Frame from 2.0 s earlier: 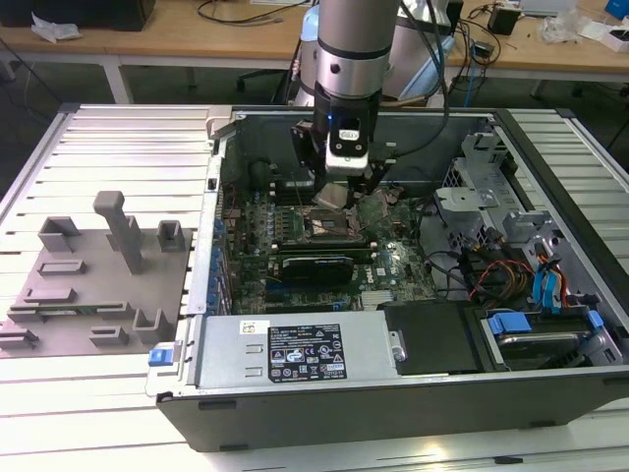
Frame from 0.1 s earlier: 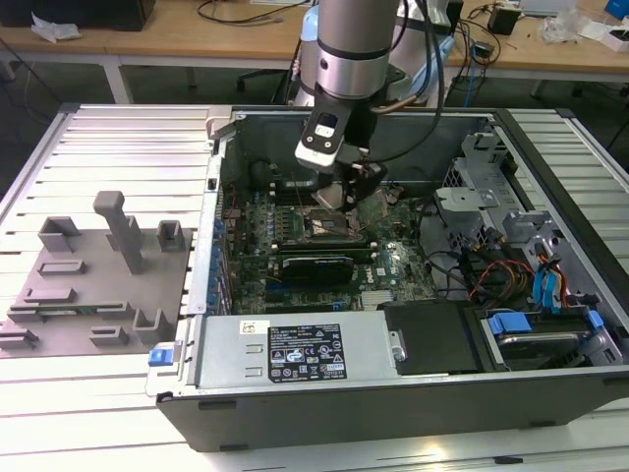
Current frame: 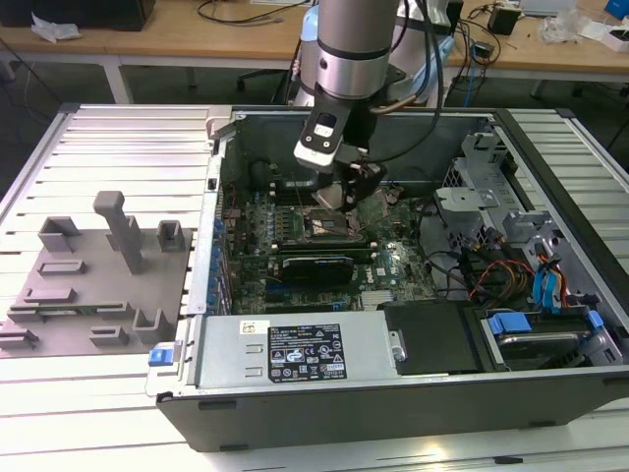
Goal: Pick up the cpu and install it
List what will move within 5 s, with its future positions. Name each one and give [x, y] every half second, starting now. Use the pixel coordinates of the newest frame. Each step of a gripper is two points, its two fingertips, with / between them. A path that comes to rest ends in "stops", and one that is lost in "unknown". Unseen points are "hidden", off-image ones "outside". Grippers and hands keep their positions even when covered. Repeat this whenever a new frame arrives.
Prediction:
square silver CPU: [331, 196] [331, 196] [331, 197] [331, 198] [332, 198] [332, 198] [332, 199] [334, 204] [335, 208] stops
gripper: [346, 222]/[327, 204] [345, 224]/[329, 203] [344, 225]/[330, 203] [343, 225]/[332, 203] [341, 226]/[333, 203] [340, 227]/[335, 204] [339, 227]/[335, 205] [340, 228]/[335, 206] [342, 234]/[337, 211] [343, 237]/[337, 214] [342, 239]/[337, 216]

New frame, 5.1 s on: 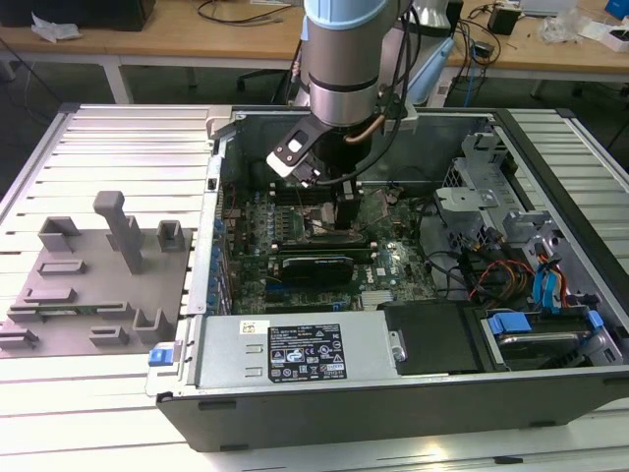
gripper: [342, 239]/[337, 217] [342, 240]/[337, 218] [340, 237]/[335, 215] [338, 240]/[335, 218] [338, 240]/[335, 218] [338, 242]/[334, 220] [337, 242]/[334, 220] [334, 242]/[331, 221] stops

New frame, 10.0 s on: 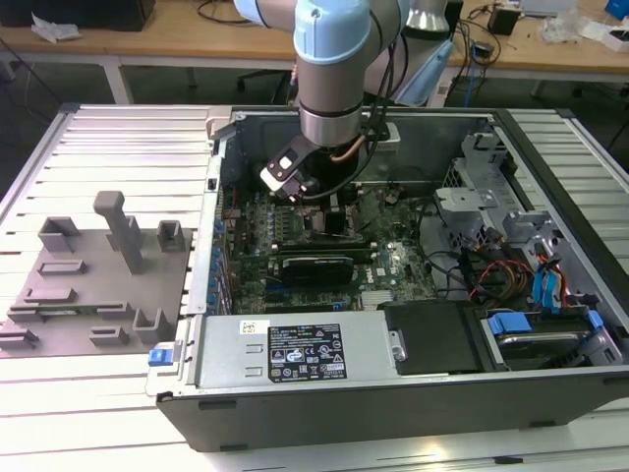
gripper: [333, 249]/[329, 224] [333, 244]/[330, 220] [334, 241]/[330, 216] [334, 241]/[330, 216] [333, 234]/[331, 225] [332, 229]/[332, 229] [332, 231]/[332, 230] [332, 232]/[332, 232] [331, 233]/[331, 232] [332, 231]/[332, 230] [333, 221]/[333, 221]

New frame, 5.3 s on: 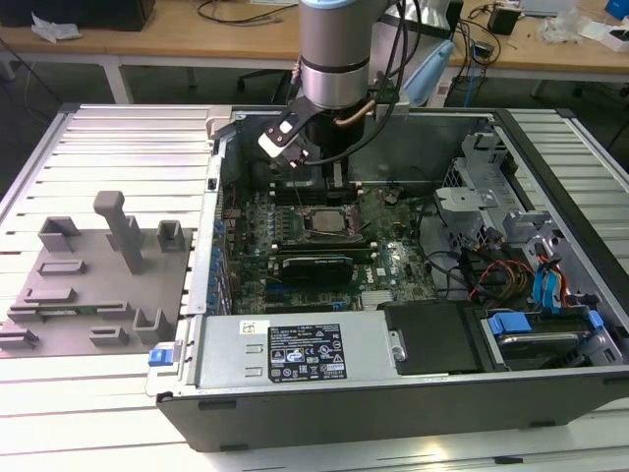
gripper: [334, 217]/[334, 217] [334, 216]/[334, 216] [334, 216]/[334, 215] [334, 215]/[334, 215] [334, 213]/[334, 213] [334, 211]/[334, 210] [335, 210]/[335, 210] [335, 210]/[335, 209] [335, 206]/[335, 205] [336, 200]/[336, 200] [336, 198]/[336, 198]

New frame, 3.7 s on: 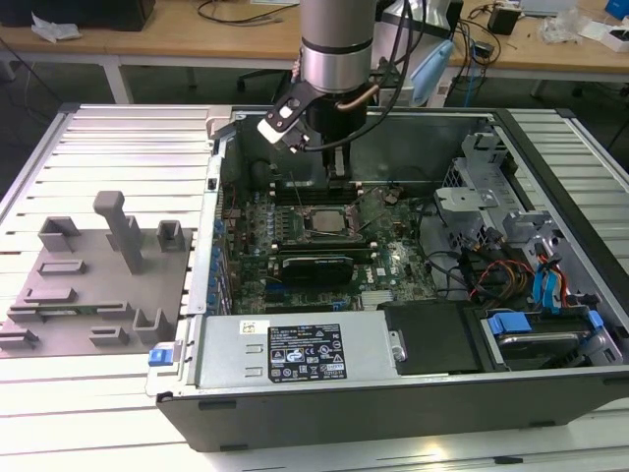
gripper: [335, 209]/[335, 208] [335, 203]/[335, 203] [336, 199]/[336, 199] [336, 198]/[336, 198] [336, 198]/[336, 198] [339, 198]/[339, 198] [342, 198]/[342, 198] [345, 198]/[345, 198] [349, 198]/[349, 198] [352, 198]/[352, 197] [356, 198]/[356, 197]

